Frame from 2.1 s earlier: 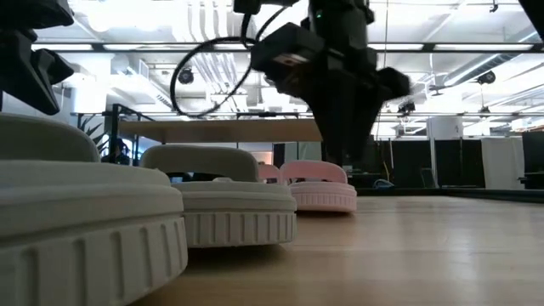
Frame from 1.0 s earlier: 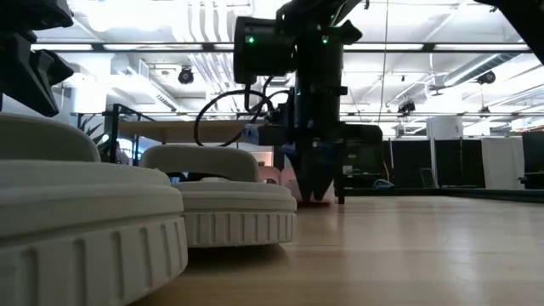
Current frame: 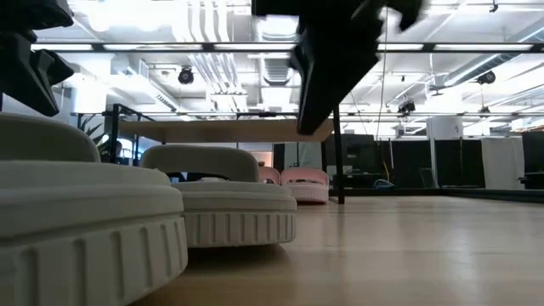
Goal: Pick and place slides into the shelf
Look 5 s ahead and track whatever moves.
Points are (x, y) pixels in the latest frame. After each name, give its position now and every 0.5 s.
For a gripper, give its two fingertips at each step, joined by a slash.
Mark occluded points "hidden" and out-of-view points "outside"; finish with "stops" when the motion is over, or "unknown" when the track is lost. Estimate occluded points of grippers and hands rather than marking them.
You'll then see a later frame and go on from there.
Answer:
beige slide sandal: (218, 197) (218, 197) (219, 194) (184, 49) (227, 91) (246, 107) (249, 107) stops
robot's left gripper: (53, 113)/(53, 113) (46, 112)/(46, 112) (45, 110)/(45, 110) (44, 110)/(44, 110) (44, 110)/(44, 110) (45, 110)/(45, 110) (64, 98)/(64, 98) (103, 30)/(103, 30) (106, 45)/(106, 45) (74, 31)/(74, 31) (38, 74)/(49, 68)
robot's right gripper: (302, 136)/(300, 136) (244, 137)/(240, 129) (210, 161)/(213, 146) (205, 55)/(205, 55) (253, 85)/(253, 85) (257, 106)/(258, 102) (269, 86)/(273, 78) outside outside outside outside

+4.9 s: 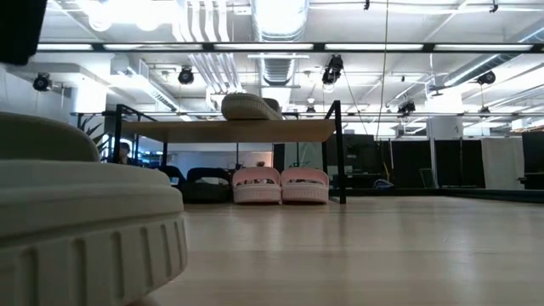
beige slide sandal: (81, 214) (55, 205) (29, 197) (100, 101) (176, 43) (193, 62) (193, 95) (195, 105) (197, 109) stops
robot's left gripper: (39, 82)/(47, 78) (10, 109)/(28, 106) outside (59, 105)/(59, 105) (192, 5)/(192, 5) (194, 42)/(194, 42) (205, 75)/(205, 75) (214, 93)/(214, 93) (213, 98)/(214, 101) (212, 81)/(214, 86) (197, 23)/(198, 12)
robot's right gripper: outside outside outside outside outside (374, 18)/(387, 17) (372, 28)/(386, 27) (373, 28)/(386, 27) (373, 28)/(386, 27) (373, 28)/(386, 27) (381, 27)/(390, 30)

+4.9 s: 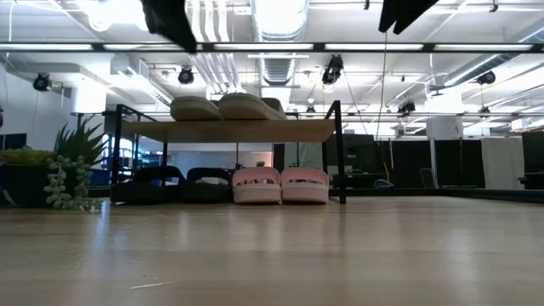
robot's left gripper: (190, 52)/(192, 48) outside outside outside (135, 32)/(124, 17) (132, 25)/(121, 12) (136, 37)/(126, 25) (141, 58)/(130, 48) (145, 80)/(136, 71) (145, 77)/(137, 68) (132, 59)/(119, 48)
robot's right gripper: (381, 33)/(393, 34) outside/(421, 6) outside outside (448, 17)/(441, 37) outside/(437, 8) outside (428, 35)/(426, 51) (416, 73)/(418, 86) (415, 87)/(417, 99) (418, 78)/(418, 91)

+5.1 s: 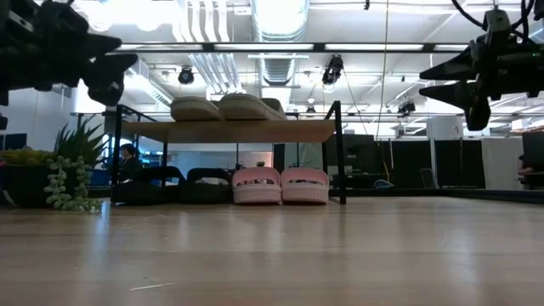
robot's left gripper: (133, 66)/(120, 55) (137, 89)/(125, 80) (135, 76)/(122, 66) (134, 74)/(121, 63) (134, 73)/(121, 63) (134, 72)/(121, 61) (134, 73)/(121, 62) (135, 75)/(122, 65) (135, 77)/(122, 66) (146, 75)/(138, 66) (147, 84)/(140, 76)
robot's right gripper: (418, 79)/(418, 91) (418, 79)/(418, 92) (440, 56)/(434, 73) (426, 68)/(423, 82) (426, 72)/(423, 81) (432, 69)/(424, 77) (442, 66)/(430, 69) (444, 70)/(429, 80) (439, 69)/(425, 80) stops

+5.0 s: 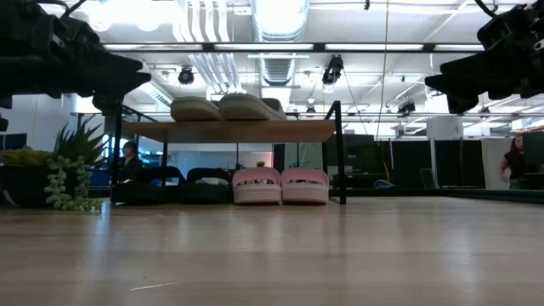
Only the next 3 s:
robot's left gripper: (147, 84)/(140, 76) (138, 67)/(127, 57) (138, 68)/(128, 58) stops

